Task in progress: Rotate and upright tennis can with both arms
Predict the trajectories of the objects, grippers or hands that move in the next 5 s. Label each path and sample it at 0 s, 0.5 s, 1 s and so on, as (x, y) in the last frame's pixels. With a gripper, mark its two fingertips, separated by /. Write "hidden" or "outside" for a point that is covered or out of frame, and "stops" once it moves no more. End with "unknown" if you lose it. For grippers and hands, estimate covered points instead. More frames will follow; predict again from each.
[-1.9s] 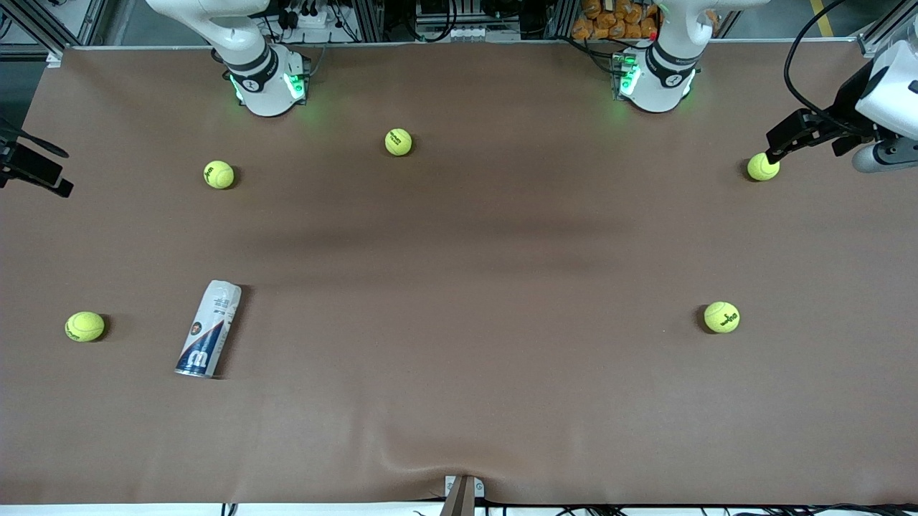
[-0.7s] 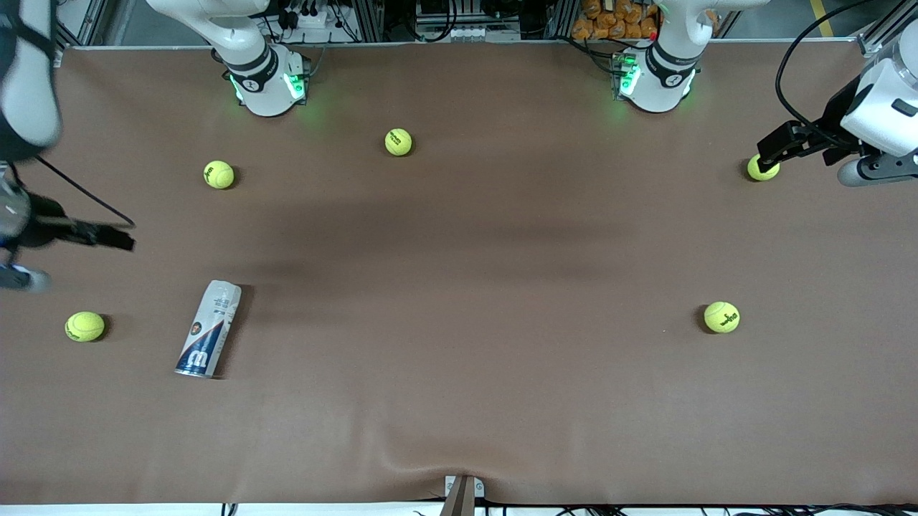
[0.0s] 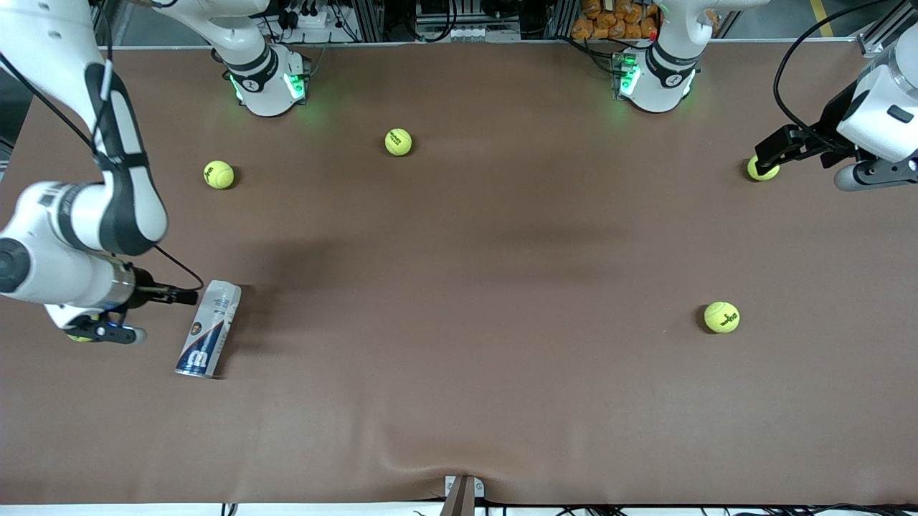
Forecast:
white and blue tennis can: (208, 328) (208, 328) (208, 328) (208, 328) (208, 328) (208, 328) (212, 327) (248, 326) (320, 312) (395, 286) (470, 259)
robot's right gripper: (152, 292)/(193, 299) (186, 307)/(222, 313) (192, 318)/(228, 325) (194, 321)/(230, 327) (197, 318)/(233, 324) (205, 320)/(229, 323) (206, 316)/(229, 319) (229, 321)/(258, 316) (321, 309)/(350, 293) (411, 275)/(431, 252) (473, 271)/(479, 245)

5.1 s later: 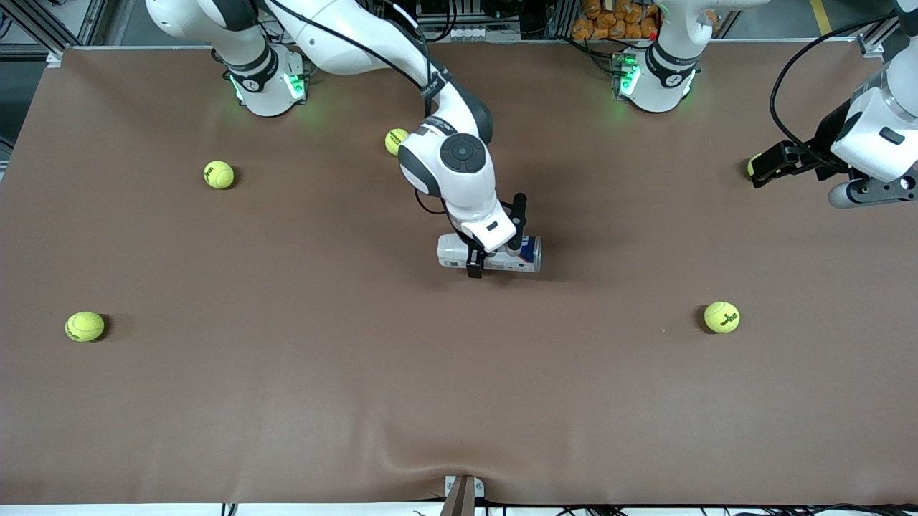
white and blue tennis can: (489, 252) (489, 260) (485, 269) stops
robot's left gripper: (756, 184)/(815, 176) (755, 186)/(813, 178) (754, 187)/(812, 179) (753, 188)/(811, 180) (741, 195)/(798, 189) (661, 245)/(706, 241) (588, 284)/(616, 273) (549, 284)/(566, 269) (539, 284)/(546, 274) (526, 281)/(530, 272) (523, 278)/(525, 270)
robot's right gripper: (479, 272)/(483, 245) (481, 279)/(482, 250) (474, 286)/(474, 257) (477, 290)/(478, 257) (482, 280)/(482, 245) (456, 278)/(464, 238) (344, 322)/(368, 281) (210, 356)/(249, 321) (127, 318)/(174, 298) (172, 258)/(224, 253) (123, 254)/(175, 256)

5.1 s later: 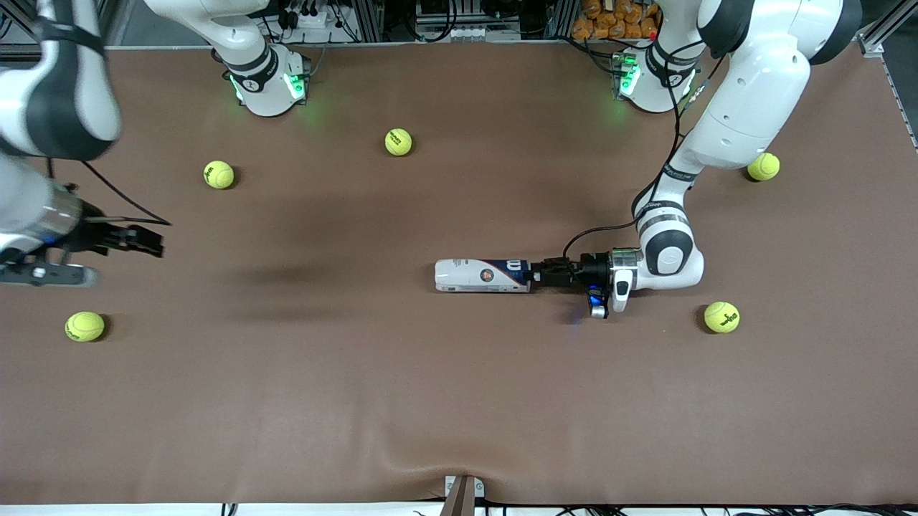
white and blue tennis can: (483, 275) (483, 275) (482, 277) (480, 279) (477, 290) (473, 280) (470, 269) (472, 261) (478, 254) (478, 246) (472, 235)
robot's left gripper: (523, 276)/(524, 269) (524, 276)/(524, 270) (523, 276)/(523, 272) (523, 278)/(523, 277) (522, 290)/(522, 290) (520, 288)/(520, 287) (510, 278)/(511, 276) (495, 266)/(497, 264) (490, 257)/(492, 255) (483, 248)/(485, 246) (473, 233)/(475, 231)
robot's right gripper: (107, 250)/(158, 252) (57, 212)/(109, 214) (14, 192)/(70, 195) outside/(46, 181) outside/(43, 175) outside/(51, 173) outside/(56, 174) stops

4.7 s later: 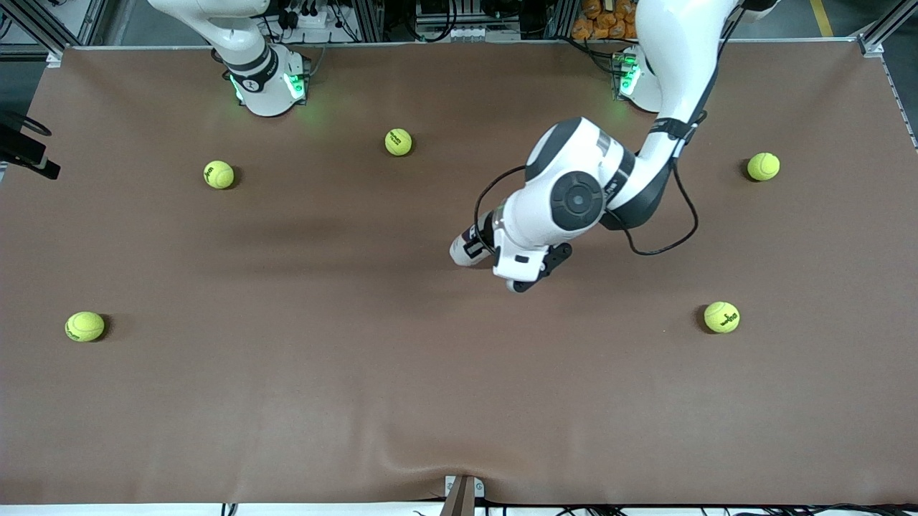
white and blue tennis can: (476, 241) (469, 232) (463, 232) (458, 235) stops
robot's left gripper: (478, 240)/(480, 239) (470, 229)/(472, 228) (460, 227)/(462, 226) (452, 229)/(453, 227) (448, 238)/(453, 233) (433, 248)/(461, 224) (509, 238)/(544, 202) (635, 234)/(675, 195) (745, 229)/(793, 196) (787, 220)/(839, 198) (786, 205)/(842, 191)

